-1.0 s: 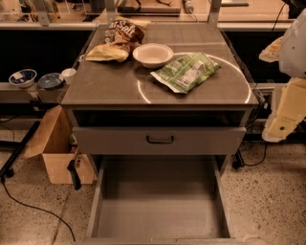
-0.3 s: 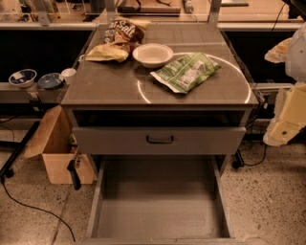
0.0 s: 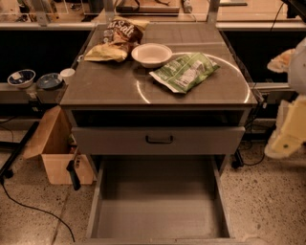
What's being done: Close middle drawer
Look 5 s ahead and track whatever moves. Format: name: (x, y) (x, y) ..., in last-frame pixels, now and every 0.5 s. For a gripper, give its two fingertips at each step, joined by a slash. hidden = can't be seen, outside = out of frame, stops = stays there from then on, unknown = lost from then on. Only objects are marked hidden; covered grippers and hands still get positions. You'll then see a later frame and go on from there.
robot gripper with yellow fingers: (268, 67)/(267, 153) (268, 88)/(265, 177) (261, 112)/(258, 203) (248, 126)/(246, 212) (235, 139)/(234, 222) (227, 144)/(223, 223) (219, 152)/(217, 228) (212, 162)/(214, 236) (202, 177)/(215, 243) (200, 178)/(213, 243) (195, 184)/(207, 243)

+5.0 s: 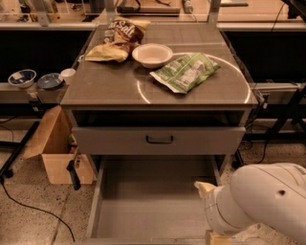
robot gripper with yellow fingers: (195, 184)/(207, 243) (192, 190)/(202, 243) (185, 195)/(195, 243) (180, 197)/(189, 243) (180, 197)/(190, 243) (179, 196)/(190, 243) (177, 199)/(190, 243) (174, 203)/(189, 243) (173, 208)/(186, 243) stops

